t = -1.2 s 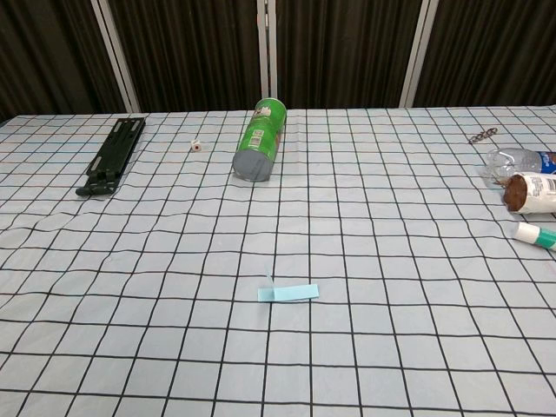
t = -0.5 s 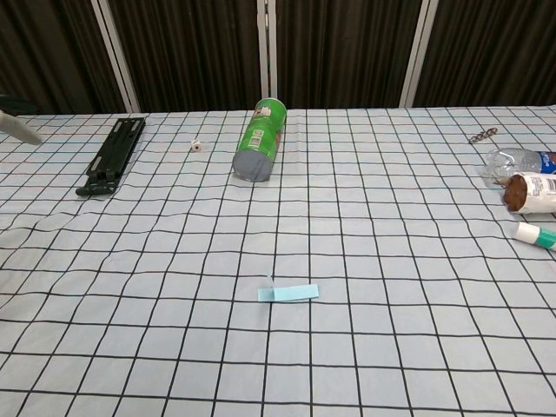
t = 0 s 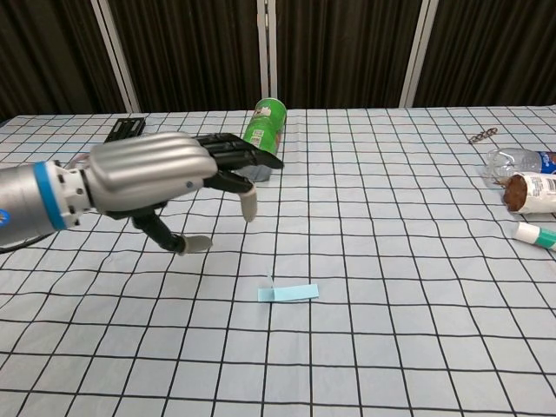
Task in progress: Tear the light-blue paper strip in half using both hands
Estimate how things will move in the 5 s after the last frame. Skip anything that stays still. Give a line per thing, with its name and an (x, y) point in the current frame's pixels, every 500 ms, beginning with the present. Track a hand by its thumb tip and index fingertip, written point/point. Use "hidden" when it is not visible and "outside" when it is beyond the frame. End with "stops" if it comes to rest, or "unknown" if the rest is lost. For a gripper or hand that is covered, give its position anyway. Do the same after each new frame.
light-blue paper strip: (288, 293) (288, 293) (288, 293) (282, 294) (272, 272) (275, 213) (297, 154) (325, 145) (346, 146) (350, 146) (345, 146)
curled light-blue paper strip: (271, 283) (271, 283) (271, 283) (268, 283) (263, 256) (269, 189) (295, 122) (318, 116) (339, 116) (345, 114) (343, 113)
left robot hand: (211, 243)/(249, 220) (257, 269)/(286, 262) (261, 275)/(282, 270) (265, 275)/(273, 277) (266, 246)/(270, 250) (271, 178)/(276, 181) (298, 109)/(302, 113) (319, 103)/(324, 107) (341, 103)/(345, 107) stops
right robot hand: outside outside outside outside outside outside (481, 181)/(453, 133) (386, 183)/(372, 155) (358, 175)/(351, 155) (360, 168)/(356, 154) (365, 165)/(361, 155)

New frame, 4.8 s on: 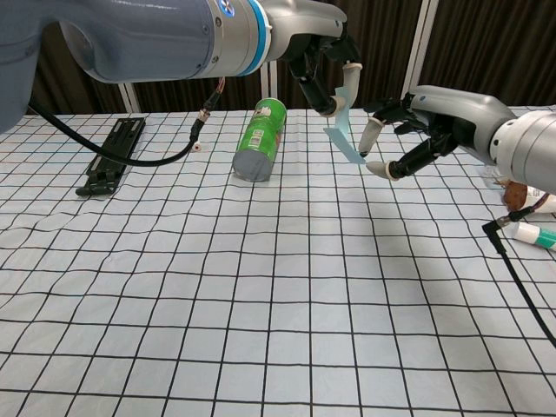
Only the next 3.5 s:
light-blue paper strip: (345, 146) (345, 146) (352, 149) (356, 151) (363, 161) (382, 192) (390, 232) (370, 279)
curled light-blue paper strip: (342, 113) (344, 112) (351, 116) (357, 120) (355, 110) (311, 81) (236, 132) (235, 203)
left robot hand: (344, 102)/(348, 106) (347, 101)/(351, 105) (353, 105)/(358, 109) (358, 110)/(363, 113) (356, 98)/(361, 102) (313, 66)/(318, 70) (184, 91)/(200, 52) (108, 123)/(139, 17)
right robot hand: (366, 165)/(362, 155) (363, 165)/(360, 155) (365, 163)/(364, 156) (368, 163)/(367, 158) (374, 173)/(373, 168) (393, 201)/(390, 196) (439, 203)/(427, 162) (473, 199)/(452, 102)

